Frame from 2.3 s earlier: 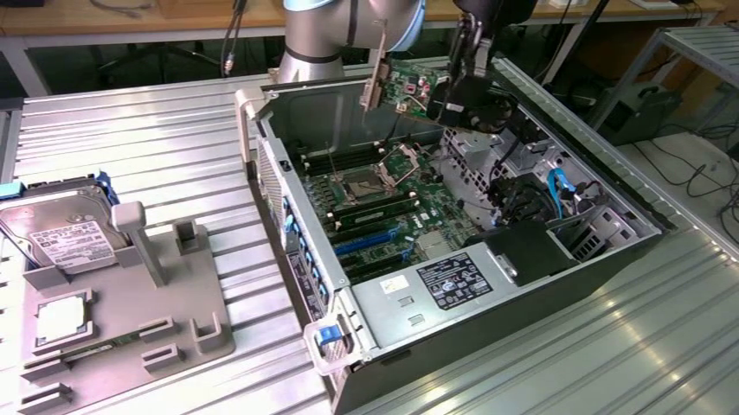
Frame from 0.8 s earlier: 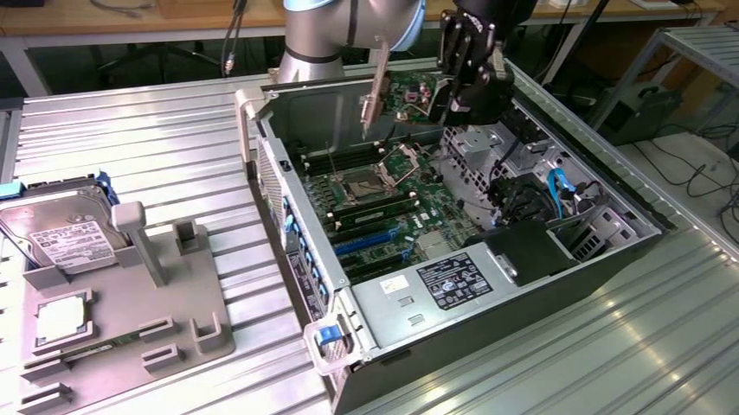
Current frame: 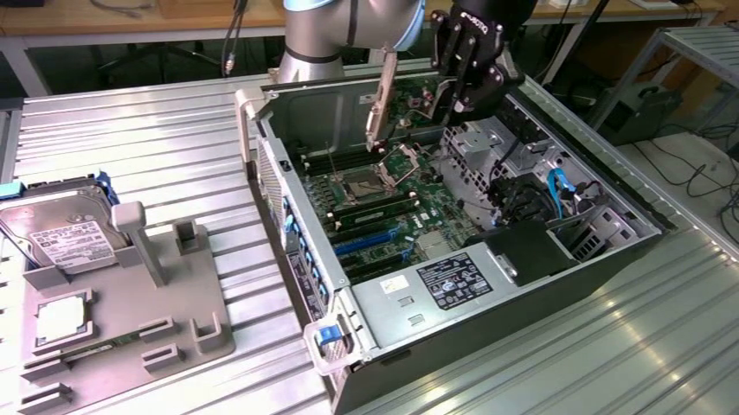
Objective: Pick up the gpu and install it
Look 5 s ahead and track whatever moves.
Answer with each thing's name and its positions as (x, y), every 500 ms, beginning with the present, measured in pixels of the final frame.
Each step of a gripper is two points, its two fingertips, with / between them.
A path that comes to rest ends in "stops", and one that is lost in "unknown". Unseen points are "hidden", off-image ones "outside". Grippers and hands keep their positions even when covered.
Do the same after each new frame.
graphics card: (434, 101) (435, 103) (435, 104) (438, 106) (438, 108) (437, 110) (436, 112) (432, 122) (428, 129) stops
gripper: (442, 113)/(450, 123) (442, 113)/(451, 123) (441, 114)/(451, 123) (440, 114)/(452, 123) (439, 116)/(452, 124) (438, 122)/(449, 131) (439, 125)/(449, 134) (439, 132)/(450, 141) (435, 141)/(445, 150) stops

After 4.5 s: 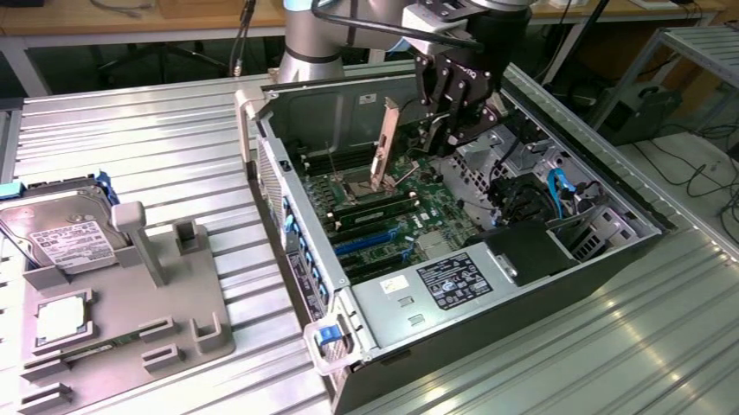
graphics card: (425, 130) (424, 131) (423, 132) (423, 134) (422, 134) (421, 135) (421, 136) (421, 138) (419, 141) (415, 146) (407, 155)
gripper: (434, 143)/(444, 152) (434, 144)/(443, 154) (433, 146)/(442, 155) (432, 147)/(441, 156) (432, 148)/(441, 157) (431, 148)/(440, 157) (431, 149)/(440, 158) (431, 150)/(440, 159) (431, 153)/(440, 162) (428, 159)/(436, 168) (418, 169)/(425, 178)

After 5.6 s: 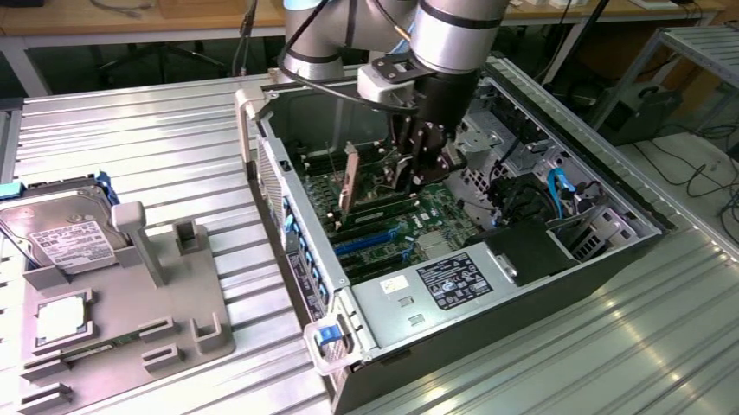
graphics card: (393, 172) (386, 181) (379, 190) (376, 194) (374, 197) (372, 199) (370, 202) (369, 205) (367, 211) (364, 216) (362, 218)
gripper: (405, 180)/(413, 189) (399, 187)/(406, 196) (391, 200)/(397, 210) (389, 205)/(395, 214) (389, 205)/(395, 215) (383, 209)/(389, 219) (383, 212)/(388, 222) (382, 216)/(388, 226) (381, 221)/(386, 231) (376, 226)/(381, 236) (374, 229)/(379, 239)

